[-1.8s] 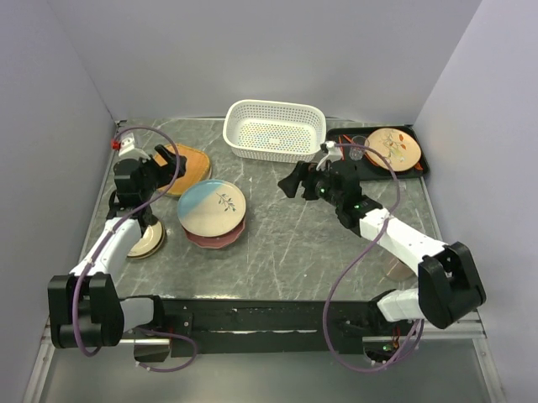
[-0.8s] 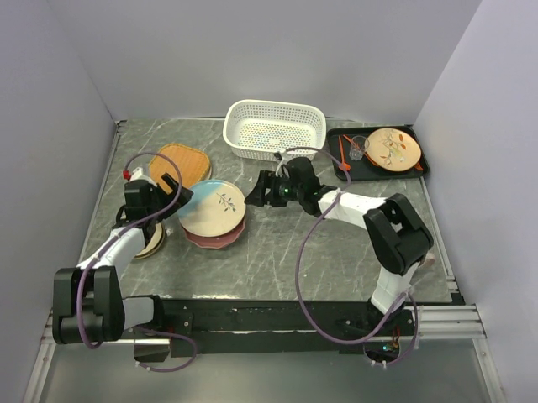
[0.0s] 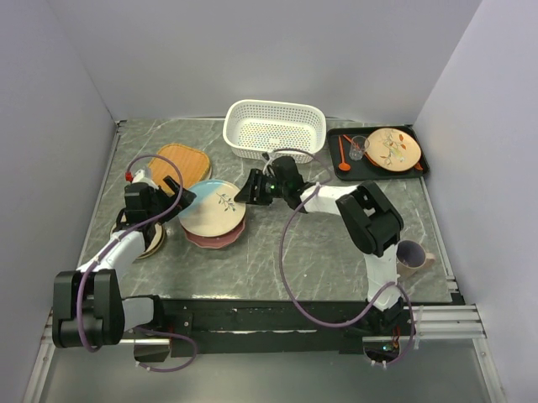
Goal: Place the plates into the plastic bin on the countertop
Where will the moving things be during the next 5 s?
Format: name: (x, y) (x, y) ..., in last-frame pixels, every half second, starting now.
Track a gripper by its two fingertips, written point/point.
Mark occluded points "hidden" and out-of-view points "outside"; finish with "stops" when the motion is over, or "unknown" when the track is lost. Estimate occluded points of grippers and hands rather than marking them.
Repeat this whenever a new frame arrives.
blue and cream plate: (212, 207) (212, 207) (222, 204) (228, 192) (227, 188) (228, 185) (227, 185) (227, 186) (228, 189) (227, 191) (225, 196)
robot's left gripper: (175, 208)/(194, 194) (174, 207)/(193, 194) (168, 202)/(188, 189) (173, 195)/(192, 183) (187, 190)/(203, 184) (203, 183)/(203, 183) (202, 183)/(203, 182) (202, 184)/(203, 184) (202, 188)/(203, 188) (201, 189)/(203, 188) (190, 188)/(204, 183)
robot's right gripper: (235, 199)/(244, 201) (236, 196)/(236, 196) (246, 193)/(247, 193) (254, 179)/(255, 180) (254, 173)/(254, 174) (255, 172)/(255, 173) (251, 170)/(254, 175) (248, 172)/(251, 177) (244, 181)/(244, 181) (244, 180)/(245, 181) (242, 185)/(242, 186)

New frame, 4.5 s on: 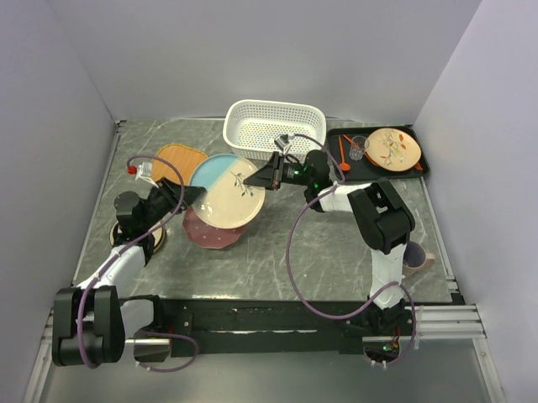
blue and cream plate: (227, 191) (224, 196) (228, 190) (240, 163) (250, 140) (258, 123) (263, 118) (266, 116) (269, 116) (271, 119) (272, 125)
robot's left gripper: (199, 190)/(204, 188) (189, 188)/(204, 183) (180, 189)/(197, 182) (180, 189)/(198, 182) (185, 188)/(202, 183) (188, 188)/(204, 183) (191, 187)/(205, 183) (192, 188)/(206, 183) stops
robot's right gripper: (244, 181)/(244, 182) (242, 185)/(242, 186) (243, 185)/(244, 186) (259, 156)/(260, 157) (267, 140)/(269, 141) (275, 117)/(276, 118) (280, 118)/(281, 119) (281, 112)/(282, 114) (283, 112)/(284, 114) (284, 119)/(286, 121) (285, 125)/(287, 127)

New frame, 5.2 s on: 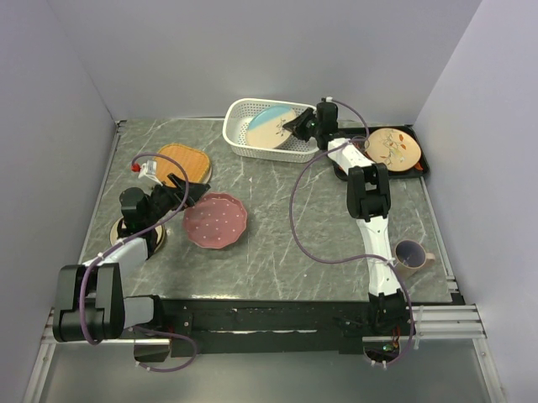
robot's left gripper: (195, 190)/(208, 185) (195, 190)/(209, 185) (197, 189)/(210, 184) (198, 189)/(211, 185) (198, 191)/(211, 186) (190, 200)/(206, 190) (169, 211)/(188, 195) (175, 220)/(189, 208) (185, 217)/(187, 215) stops
robot's right gripper: (285, 126)/(286, 128) (285, 126)/(287, 128) (285, 127)/(303, 138) (278, 108)/(299, 115) (268, 113)/(290, 118) (254, 140)/(276, 143) (250, 176)/(272, 178) (246, 176)/(266, 179) (245, 178)/(265, 181) (245, 182)/(264, 185) (243, 184)/(260, 188)

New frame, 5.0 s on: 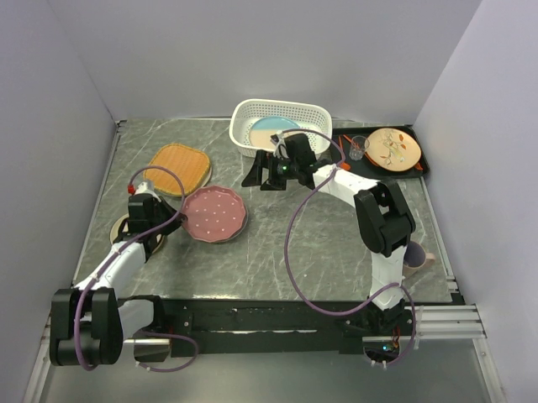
pink dotted plate: (214, 214) (218, 209) (222, 206) (225, 207) (225, 206) (225, 205) (225, 206) (225, 207) (233, 186) (245, 158) (259, 133)
robot's left gripper: (184, 216)/(185, 216) (190, 212)/(190, 212) (193, 207)/(193, 206) (198, 207)/(198, 207) (198, 205)/(198, 205) (196, 205)/(200, 202) (189, 200)/(206, 189) stops
robot's right gripper: (243, 184)/(260, 188) (241, 185)/(255, 189) (238, 184)/(250, 189) (235, 193)/(243, 196) (238, 195)/(241, 196) (238, 195)/(241, 196) (237, 196)/(240, 197) (238, 196)/(240, 197) (243, 181)/(246, 183) (261, 141)/(264, 143) (274, 130)/(277, 133)

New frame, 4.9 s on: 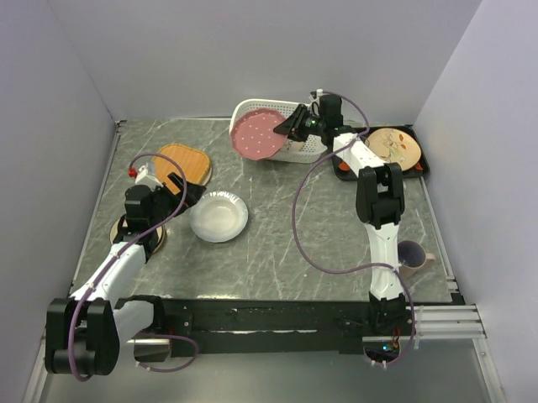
pink dotted plate: (259, 134) (260, 124) (263, 120) (268, 121) (273, 122) (277, 123) (276, 126) (274, 131) (276, 133) stops
robot's left gripper: (186, 198)/(204, 187) (187, 200)/(205, 189) (189, 200)/(206, 190) (190, 200)/(207, 190) (191, 202)/(208, 191) (191, 201)/(208, 192) (191, 201)/(209, 192) (191, 201)/(209, 192) (191, 201)/(208, 192) (190, 203)/(208, 193) (184, 211)/(203, 198)
robot's right gripper: (273, 130)/(276, 133) (275, 121)/(278, 124) (278, 117)/(281, 120) (286, 119)/(289, 122) (291, 118)/(295, 121) (291, 122)/(295, 125) (290, 125)/(293, 128) (288, 131)/(292, 135) (288, 132)/(302, 141) (291, 124)/(310, 132) (291, 106)/(311, 114)

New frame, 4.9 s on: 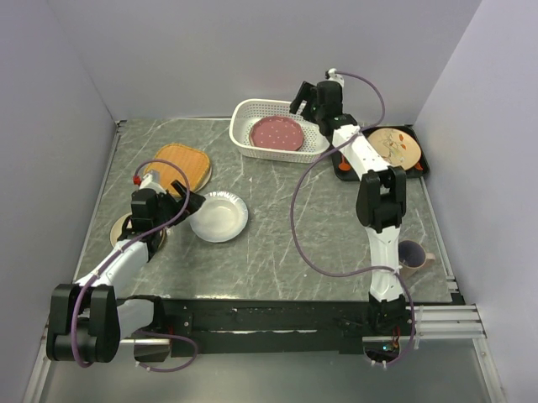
orange woven square plate: (177, 170) (177, 170) (177, 170) (177, 170) (177, 170) (179, 168) (183, 165) (185, 164) (186, 164) (189, 164) (195, 163)
robot's left gripper: (185, 210)/(203, 198) (177, 211)/(196, 197) (170, 207)/(186, 189) (173, 203)/(183, 188) (175, 198)/(180, 188) (176, 197)/(179, 189) (177, 190)/(178, 189) (176, 188)/(177, 188) (175, 180)/(175, 180) (173, 177)/(173, 177) (174, 175)/(174, 174)
robot's right gripper: (291, 107)/(312, 115) (279, 115)/(300, 121) (275, 131)/(297, 136) (281, 145)/(302, 150) (280, 151)/(301, 156) (279, 152)/(300, 157) (279, 153)/(300, 157) (279, 155)/(299, 160) (274, 158)/(294, 162) (266, 159)/(284, 162) (258, 160)/(272, 163)

